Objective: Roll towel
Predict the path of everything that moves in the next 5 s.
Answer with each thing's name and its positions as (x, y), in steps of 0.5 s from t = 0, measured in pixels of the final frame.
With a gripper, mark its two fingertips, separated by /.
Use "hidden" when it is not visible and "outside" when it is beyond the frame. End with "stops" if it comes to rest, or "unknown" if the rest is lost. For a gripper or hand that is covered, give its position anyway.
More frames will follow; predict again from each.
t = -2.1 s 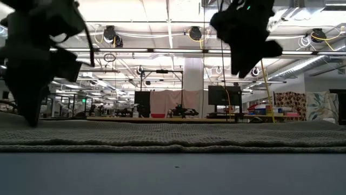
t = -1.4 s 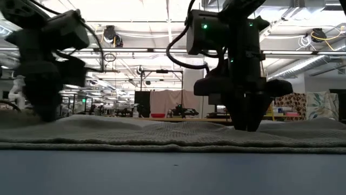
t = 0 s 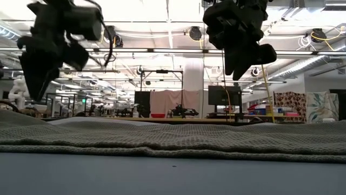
grey-green waffle towel: (176, 139) (176, 139) (177, 137) (178, 134) (212, 135) (218, 136) (219, 136) (220, 136) (225, 138) (234, 140) (235, 140)
left gripper: (36, 101)/(39, 101) (20, 120)/(24, 120) (53, 115)/(57, 115) (96, 100)/(100, 99) (130, 112)/(134, 111) (125, 101)/(127, 101) (120, 88)/(123, 88) (116, 81)/(118, 81) (100, 96)/(103, 96) (83, 116)/(86, 116) (78, 102)/(82, 101)
right gripper: (228, 75)/(236, 80) (231, 76)/(237, 81) (246, 81)/(251, 83) (265, 86)/(269, 86) (265, 80)/(269, 81) (267, 75)/(272, 75) (283, 88)/(288, 88) (292, 112)/(301, 113) (275, 139)/(287, 140) (246, 113)/(254, 114) (220, 84)/(226, 84)

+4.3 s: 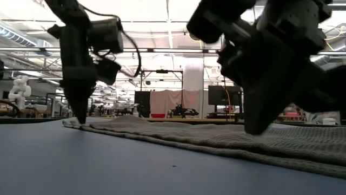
grey-green waffle towel: (234, 140) (235, 140) (235, 140) (235, 140) (235, 140) (235, 140) (235, 140) (238, 141) (245, 142) (235, 140) (222, 137)
left gripper: (81, 124)/(84, 124) (86, 105)/(90, 105) (67, 97)/(71, 96) (68, 101)/(76, 101) (68, 105)/(80, 105) (69, 109)/(84, 109) (71, 120)/(83, 120) (85, 119)/(93, 119) (107, 110)/(111, 110) (126, 96)/(129, 96) (143, 82)/(146, 81)
right gripper: (249, 134)/(258, 135) (243, 82)/(249, 83) (187, 86)/(191, 87) (187, 84)/(191, 84) (188, 81)/(191, 82) (188, 79)/(191, 79) (190, 79)/(193, 79) (190, 79)/(192, 80) (187, 79)/(190, 80) (192, 80)/(195, 81) (199, 82)/(201, 83)

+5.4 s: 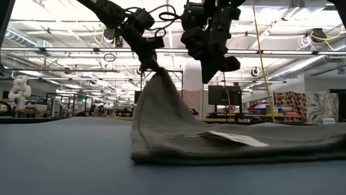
grey-green waffle towel: (212, 135) (211, 134) (212, 133) (223, 135) (226, 135) (226, 135) (226, 135) (213, 135) (192, 134) (190, 134) (187, 134)
left gripper: (157, 71)/(160, 69) (161, 81)/(164, 79) (163, 85)/(166, 83) (161, 81)/(163, 80) (148, 110)/(151, 110) (167, 94)/(170, 93) (166, 96)/(171, 94) (141, 112)/(147, 110) (106, 133)/(113, 132) (120, 80)/(125, 78) (134, 27)/(137, 24)
right gripper: (204, 83)/(207, 84) (210, 83)/(213, 84) (213, 83)/(216, 84) (217, 78)/(221, 79) (230, 44)/(233, 44) outside outside outside outside outside outside

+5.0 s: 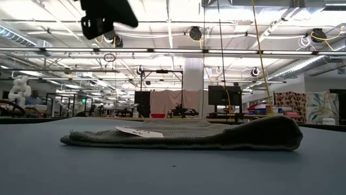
left gripper: (134, 27)/(137, 24) outside outside outside (160, 23)/(167, 3) (171, 20)/(180, 4) (176, 20)/(184, 6) (186, 21)/(194, 6) (190, 23)/(200, 8) (188, 23)/(199, 10) (185, 39)/(192, 27)
right gripper: outside outside outside outside outside outside outside outside (289, 74)/(328, 71) (258, 62)/(286, 61) (252, 62)/(281, 54)

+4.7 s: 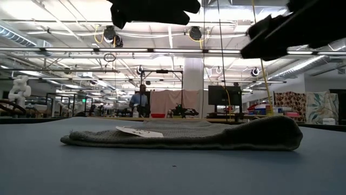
grey-green waffle towel: (187, 134) (187, 134) (187, 134) (187, 135) (187, 135) (189, 134) (193, 131) (198, 128) (198, 126) (196, 125) (192, 128)
left gripper: (188, 22)/(199, 10) (183, 50)/(187, 38) (178, 54)/(180, 40) (189, 94)/(193, 84) (191, 129)/(193, 119) (189, 144)/(190, 133) (191, 136)/(193, 128) (194, 127)/(197, 122) (197, 124)/(201, 119) (195, 127)/(199, 122) (221, 66)/(210, 82)
right gripper: (242, 55)/(263, 56) (258, 67)/(293, 54) (236, 118)/(259, 125) (256, 125)/(285, 139) (265, 129)/(295, 146) (268, 127)/(303, 145) (276, 119)/(323, 139) (283, 111)/(343, 134) (280, 110)/(294, 142) (286, 106)/(282, 122) (259, 113)/(257, 123)

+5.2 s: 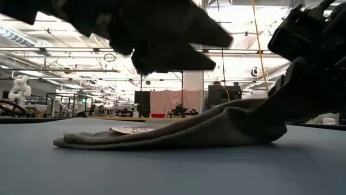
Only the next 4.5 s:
grey-green waffle towel: (190, 129) (174, 125) (187, 121) (198, 117) (202, 115) (203, 114) (203, 122) (189, 119) (186, 121) (183, 123)
left gripper: (232, 42)/(215, 66) (247, 104)/(246, 93) (241, 111)/(242, 103) (243, 114)/(245, 108) (251, 110)/(254, 104) (254, 107)/(256, 101) (237, 120)/(230, 107) (130, 123)/(125, 96) (98, 138)/(106, 106) (69, 150)/(89, 114)
right gripper: (249, 115)/(248, 123) (247, 96)/(249, 105) (263, 93)/(273, 106) (278, 90)/(301, 113) (285, 88)/(306, 111) (291, 89)/(290, 102) (272, 92)/(271, 99) (246, 93)/(246, 99) (238, 97)/(238, 103) (231, 100)/(232, 106)

